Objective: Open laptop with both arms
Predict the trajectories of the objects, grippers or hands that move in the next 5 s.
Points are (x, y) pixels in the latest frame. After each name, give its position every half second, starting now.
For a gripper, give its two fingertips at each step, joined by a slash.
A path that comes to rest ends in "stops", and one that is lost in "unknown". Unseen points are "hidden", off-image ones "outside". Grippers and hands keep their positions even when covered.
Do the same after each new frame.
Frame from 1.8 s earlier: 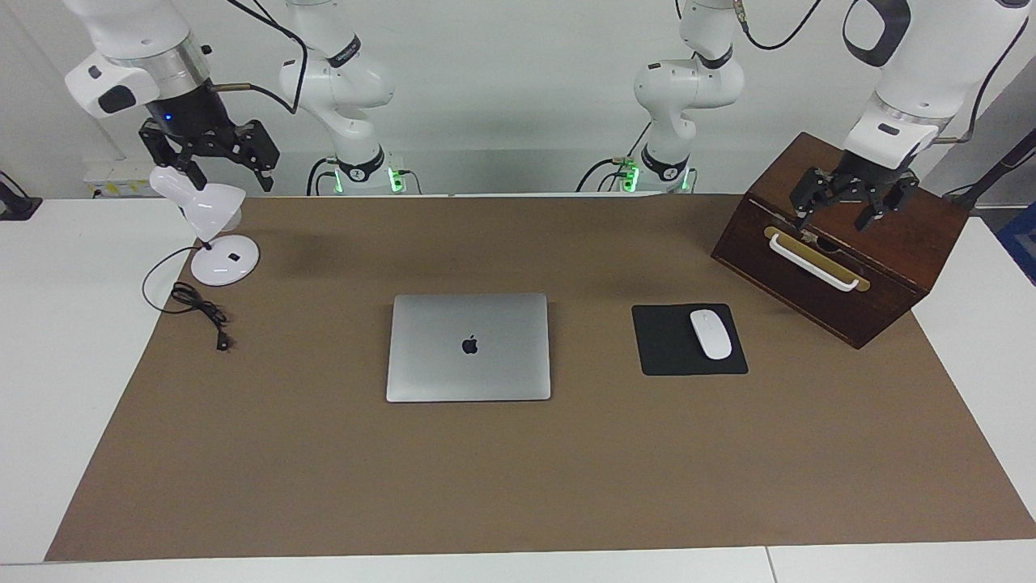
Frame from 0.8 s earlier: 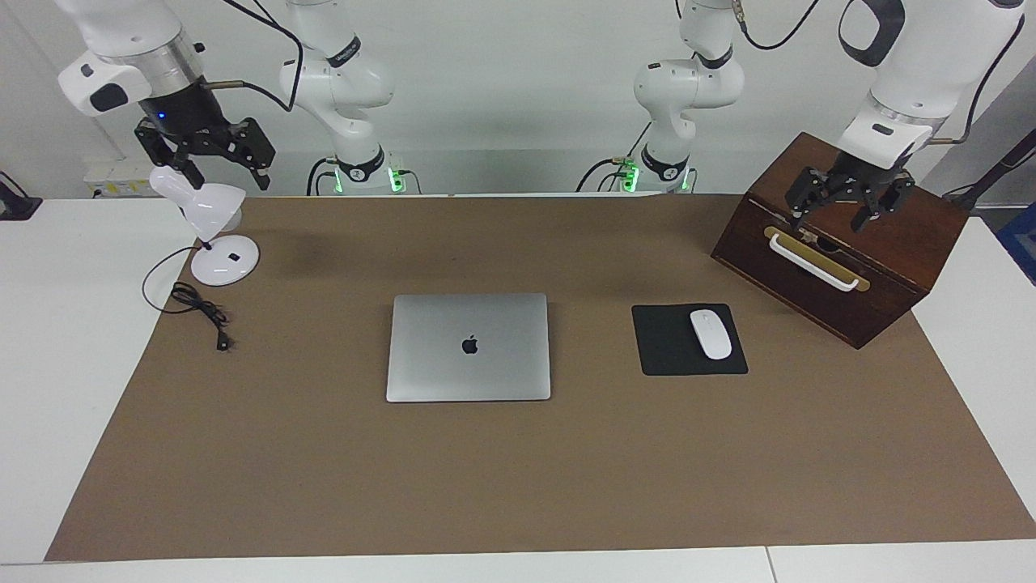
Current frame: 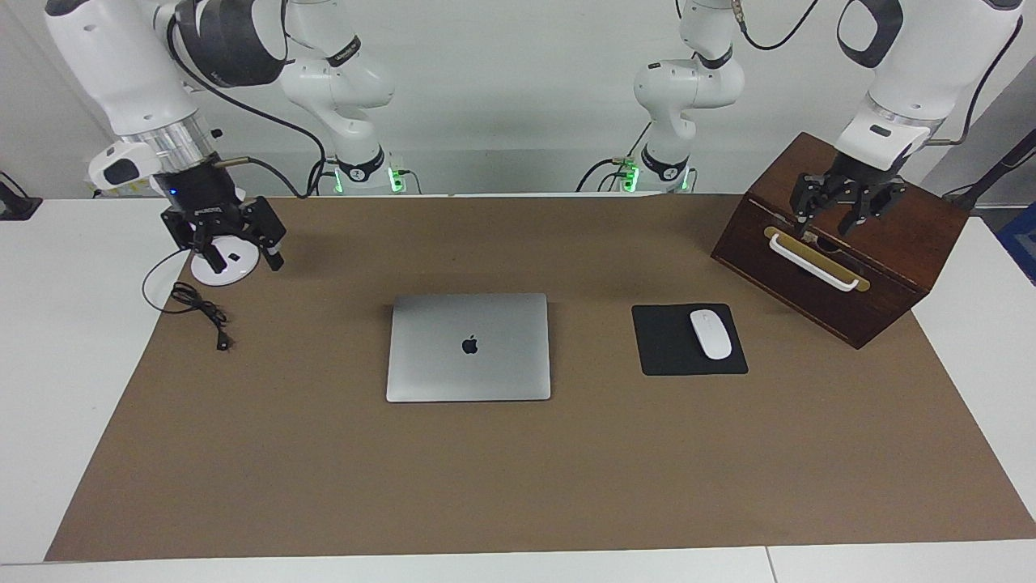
robot's left gripper: (801, 229)/(844, 230) (816, 232)/(817, 232) (796, 255)/(796, 255) (710, 261)/(710, 262) (662, 252)/(662, 252) (619, 262)/(619, 263) (579, 287)/(580, 287) (556, 288)/(556, 288) (545, 297)/(546, 298) (542, 303)/(542, 303) (540, 308)/(540, 308)
robot's right gripper: (223, 269)/(276, 267) (307, 300)/(339, 299) (385, 284)/(400, 289) (401, 263)/(409, 275) (430, 269)/(439, 283) (435, 279)/(446, 295) (434, 285)/(446, 299) (436, 289)/(448, 303) (434, 290)/(446, 304) stops

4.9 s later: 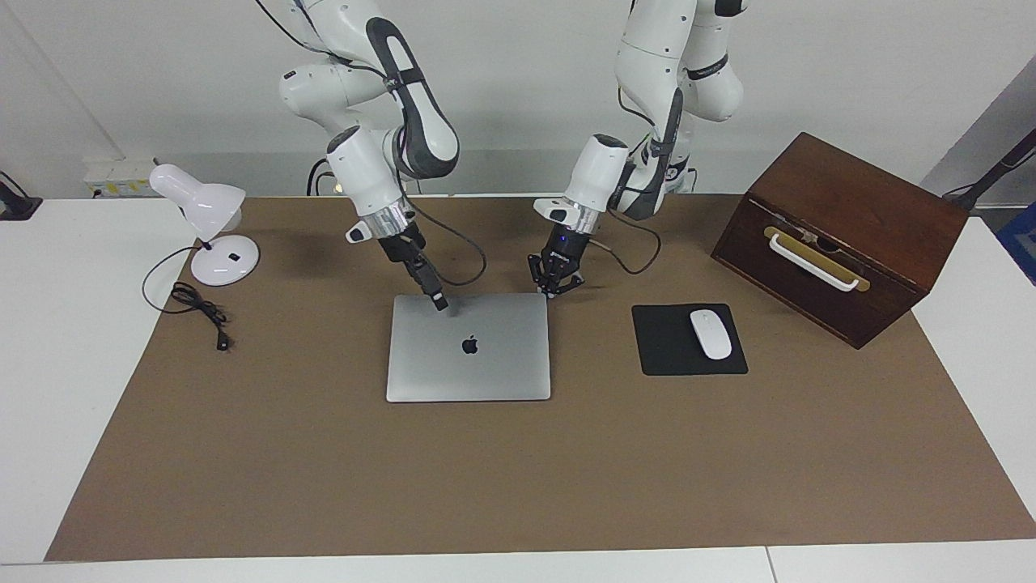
robot's left gripper: (540, 307)/(541, 308) (537, 311)/(537, 312) (537, 311)/(537, 312) (537, 311)/(537, 312) (537, 311)/(537, 312) (537, 311)/(537, 312) (537, 311)/(537, 312) (534, 312)/(535, 312) (542, 309)/(542, 309) (579, 300)/(580, 300) (652, 269)/(652, 269)
robot's right gripper: (431, 295)/(443, 308) (433, 301)/(445, 314) (438, 313)/(451, 322) (440, 332)/(457, 337) (425, 354)/(441, 356) (416, 365)/(430, 368) (434, 359)/(450, 361) (429, 337)/(457, 312) (343, 323)/(400, 289) (238, 320)/(306, 301) (174, 257)/(242, 258)

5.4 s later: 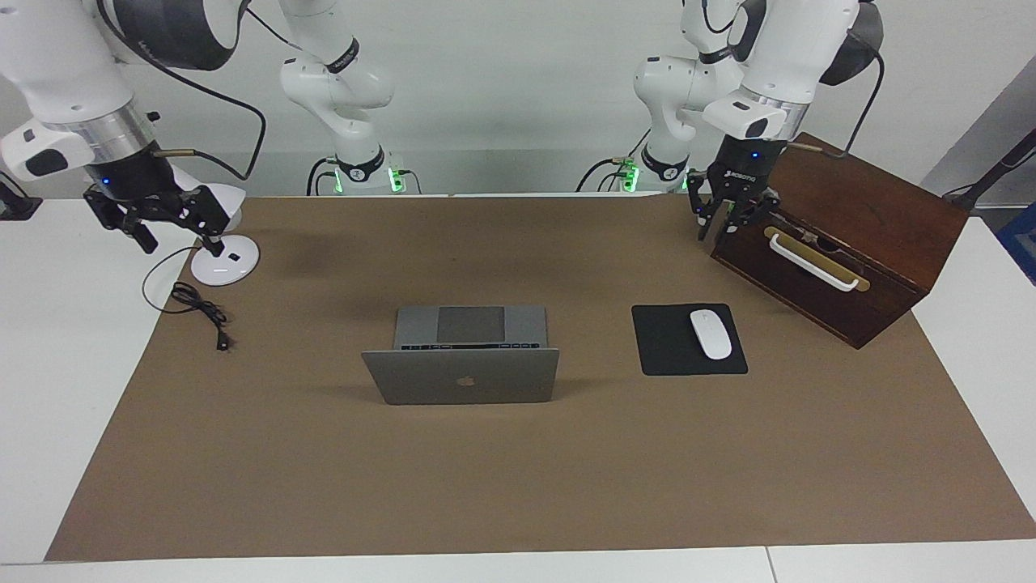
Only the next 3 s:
robot's left gripper: (706, 238)/(720, 241) (763, 219)/(818, 225) (804, 194)/(860, 194) stops
robot's right gripper: (153, 249)/(216, 252) (187, 251)/(246, 254) (212, 237)/(272, 238) (205, 233)/(267, 234) (221, 222)/(281, 222) stops

